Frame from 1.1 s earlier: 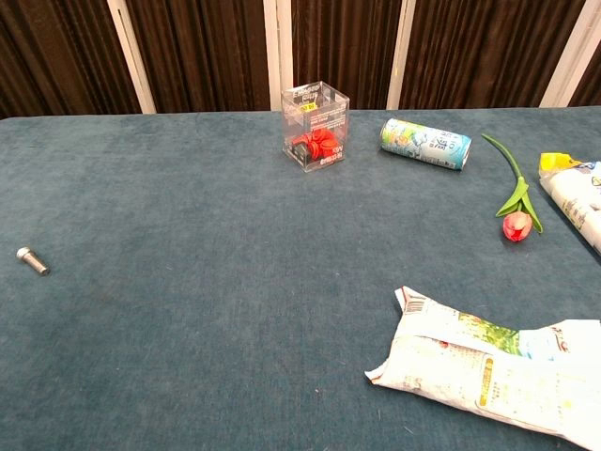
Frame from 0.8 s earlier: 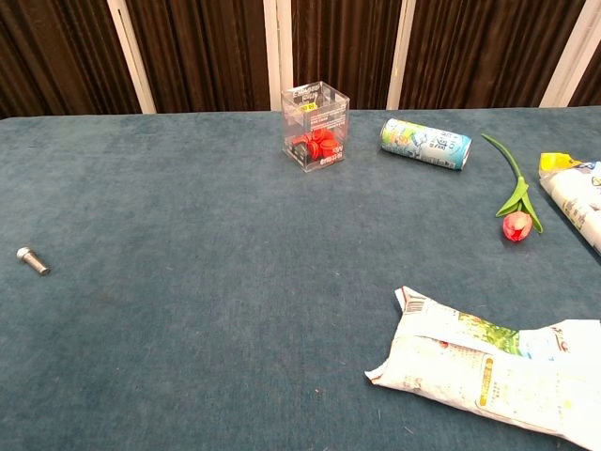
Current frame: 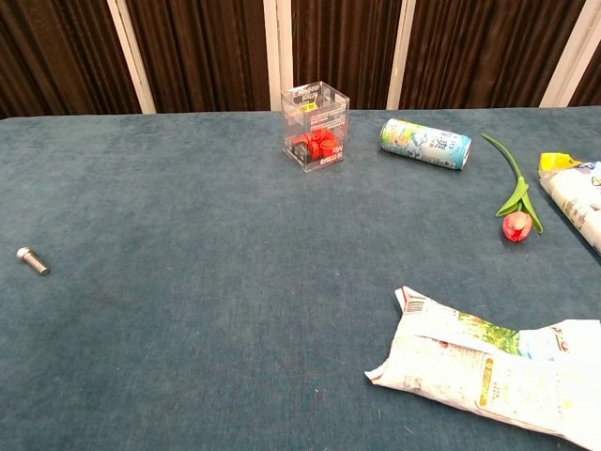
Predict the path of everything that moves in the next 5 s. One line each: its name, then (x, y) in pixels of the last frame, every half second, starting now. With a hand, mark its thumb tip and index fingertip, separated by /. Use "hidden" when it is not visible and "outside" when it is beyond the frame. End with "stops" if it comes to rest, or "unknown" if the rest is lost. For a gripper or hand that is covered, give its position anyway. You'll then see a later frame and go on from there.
silver metal bolt: (33, 261) (33, 261) (33, 261) (33, 261) (33, 261) (32, 261) (30, 262) (28, 263) (30, 262) (32, 260) (43, 252)
five-fingered robot hand: outside (0, 225)/(3, 195) (0, 260)/(36, 236) (19, 269)/(51, 246) (30, 274)/(54, 256) (31, 276)/(49, 262) (33, 277)/(44, 267) (36, 276)/(43, 268) (39, 276)/(46, 269) (38, 272)/(44, 265) (37, 253)/(45, 244)

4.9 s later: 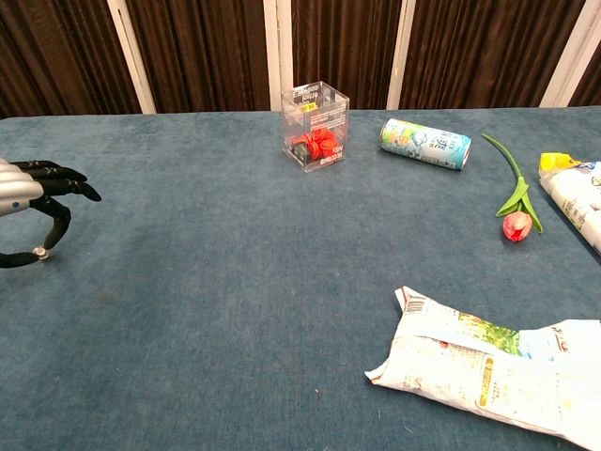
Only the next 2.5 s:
five-fingered robot hand: (38, 256)/(46, 248) (36, 241)/(43, 230) (36, 241)/(42, 231) (33, 246)/(39, 236) (30, 248)/(58, 226) outside

